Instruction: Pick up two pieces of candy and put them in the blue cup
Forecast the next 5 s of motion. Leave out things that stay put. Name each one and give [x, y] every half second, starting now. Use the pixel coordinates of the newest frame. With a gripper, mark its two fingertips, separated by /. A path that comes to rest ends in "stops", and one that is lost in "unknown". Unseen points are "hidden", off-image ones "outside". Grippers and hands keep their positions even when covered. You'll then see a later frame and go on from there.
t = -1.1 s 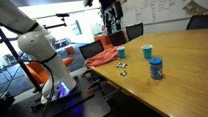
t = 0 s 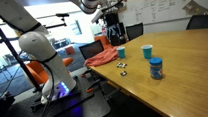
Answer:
black and white wrapped candy: [124, 74] [124, 74] [124, 74] [124, 74] [124, 74] [124, 74] [124, 74] [124, 74] [124, 74] [125, 73] [127, 71]
gripper: [122, 44]/[113, 45] [124, 54]/[115, 55] [124, 55]/[116, 56] [126, 63]/[120, 60] [124, 65]/[119, 61] [125, 71]/[120, 66] [126, 74]/[120, 69] [126, 75]/[121, 70] [127, 75]/[121, 71] [125, 75]/[122, 73] [128, 71]/[127, 70]

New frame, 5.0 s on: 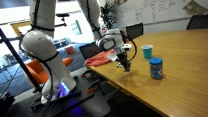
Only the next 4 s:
black and white wrapped candy: [126, 71] [129, 56] [132, 43] [139, 44] [142, 44] [143, 44] hidden hidden hidden
black and white wrapped candy: [127, 71] [129, 56] [133, 43] [140, 44] [143, 45] [144, 44] hidden hidden hidden
gripper: [128, 71]/[127, 70] [135, 50]/[133, 49] [134, 43]/[133, 42] [143, 45]/[141, 44] [144, 45]/[142, 44] [146, 45]/[145, 45] [150, 46]/[146, 44] [151, 41]/[145, 39] [144, 39]/[138, 37]

